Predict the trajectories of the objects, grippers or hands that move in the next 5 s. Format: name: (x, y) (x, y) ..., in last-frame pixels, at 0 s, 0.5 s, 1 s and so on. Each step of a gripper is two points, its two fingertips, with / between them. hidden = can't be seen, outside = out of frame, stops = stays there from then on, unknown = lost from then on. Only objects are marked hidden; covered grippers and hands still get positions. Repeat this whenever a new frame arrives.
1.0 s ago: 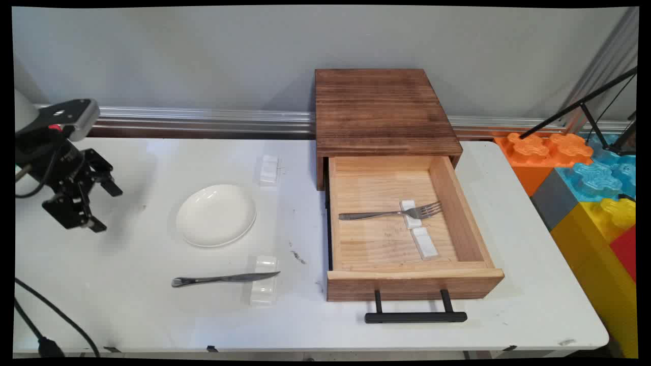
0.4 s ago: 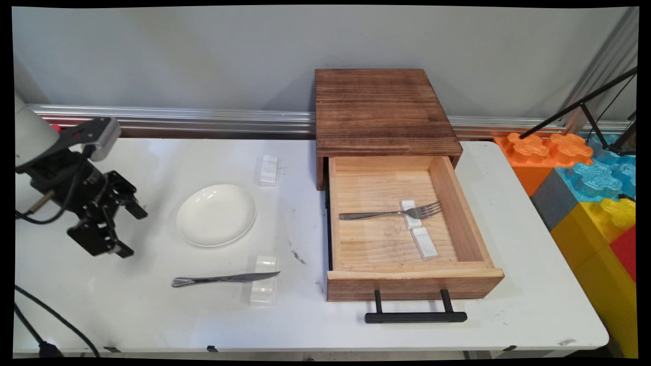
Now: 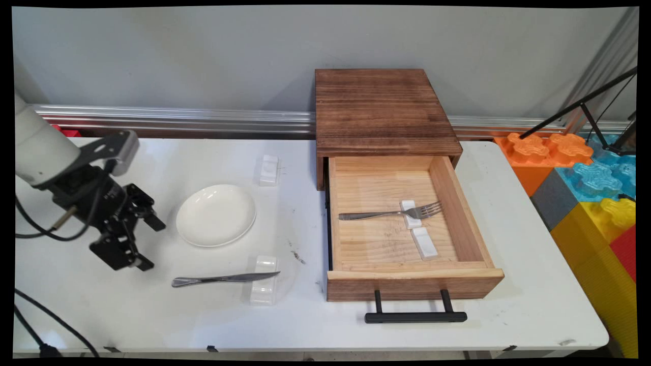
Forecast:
silver table knife: (226, 279) (226, 279) (226, 279) (226, 279) (226, 278) (226, 275) (226, 268) (226, 259) (229, 249) (249, 225) (290, 214)
black robot gripper: (150, 267)/(162, 227) (180, 277)/(190, 237) (202, 286)/(212, 247) (214, 291)/(224, 251) (220, 290)/(228, 257) (225, 282)/(229, 268) (226, 274)/(229, 264) (226, 265)/(230, 255) (229, 254)/(232, 245) (248, 231)/(251, 222) (289, 221)/(291, 212)

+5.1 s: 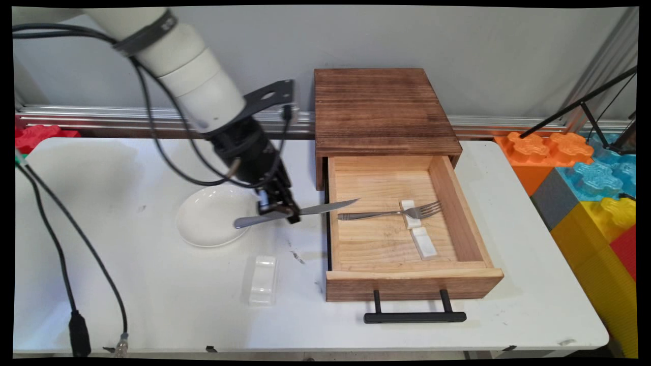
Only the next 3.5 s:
silver table knife: (296, 212) (347, 208) (388, 204) (398, 211) (403, 220) (408, 228) (405, 235) (405, 238)
black robot gripper: (294, 220)/(296, 210) (345, 215)/(346, 206) (387, 212)/(385, 203) (397, 218)/(395, 209) (402, 226)/(400, 217) (408, 234)/(405, 225) (405, 241)/(403, 232) (404, 244)/(402, 235)

